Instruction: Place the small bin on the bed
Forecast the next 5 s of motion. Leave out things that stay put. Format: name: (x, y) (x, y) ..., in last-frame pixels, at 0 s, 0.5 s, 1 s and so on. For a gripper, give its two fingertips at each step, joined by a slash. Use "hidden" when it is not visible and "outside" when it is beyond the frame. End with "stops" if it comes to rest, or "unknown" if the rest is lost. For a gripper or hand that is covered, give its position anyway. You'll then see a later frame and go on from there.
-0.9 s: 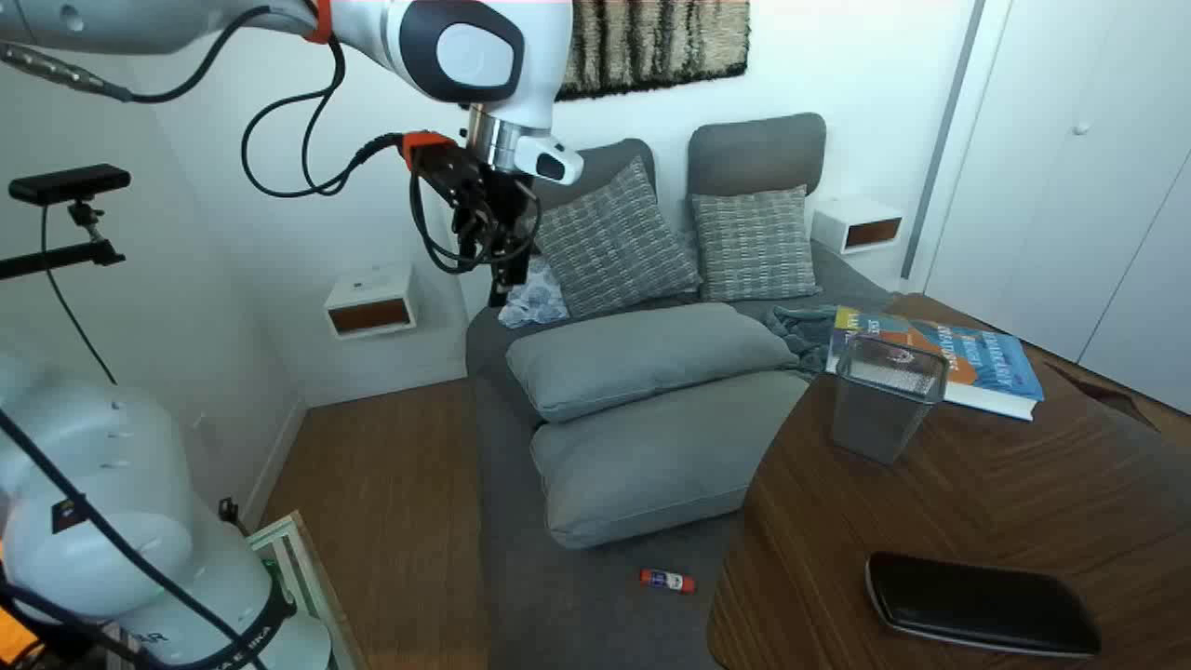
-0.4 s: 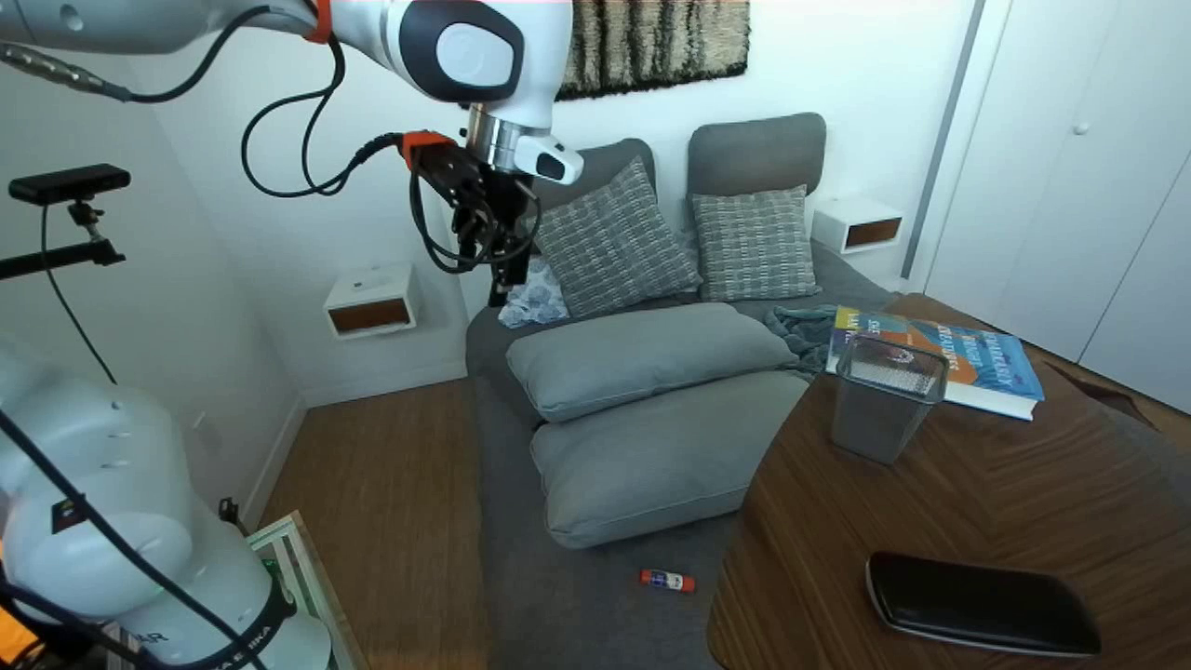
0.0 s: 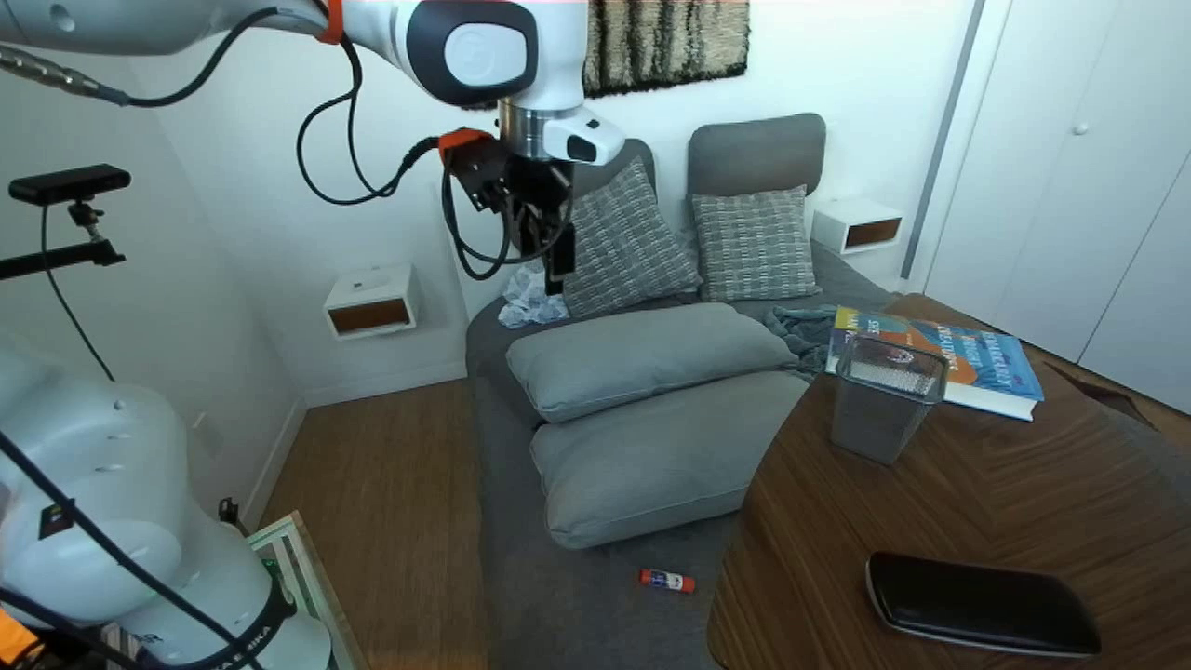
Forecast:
small translucent bin: (884, 398) (884, 398) (884, 398) (884, 398) (884, 398) (884, 398) (886, 399) (882, 386) (825, 333) (743, 346) (706, 350)
gripper: (555, 294)/(532, 261) (645, 290)/(631, 244) (698, 288)/(697, 232) (740, 312)/(755, 251) (837, 381)/(877, 316) (867, 421)/(910, 361) (873, 436)/(894, 406) (889, 398)/(892, 395) (819, 309)/(820, 306) (713, 302)/(714, 299) (710, 350)/(712, 348)

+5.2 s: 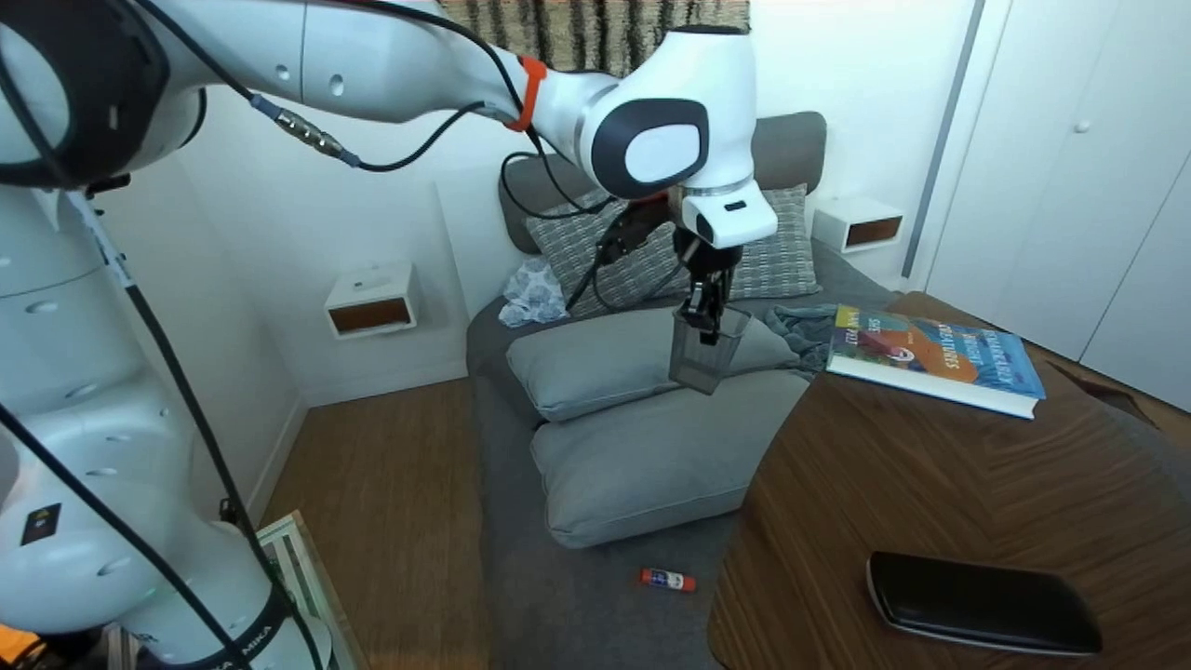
small translucent bin: (707, 348) (700, 402) (710, 439) (721, 474) (747, 520) (742, 544) stops
gripper: (710, 346)/(712, 344) (692, 399)/(694, 397) (696, 468)/(699, 467) (708, 474)/(711, 473) (736, 524)/(739, 522) (732, 546)/(735, 545) (731, 536)/(734, 535) (731, 544)/(734, 544) (731, 542)/(739, 540) (716, 524)/(747, 512) (683, 443)/(715, 417)

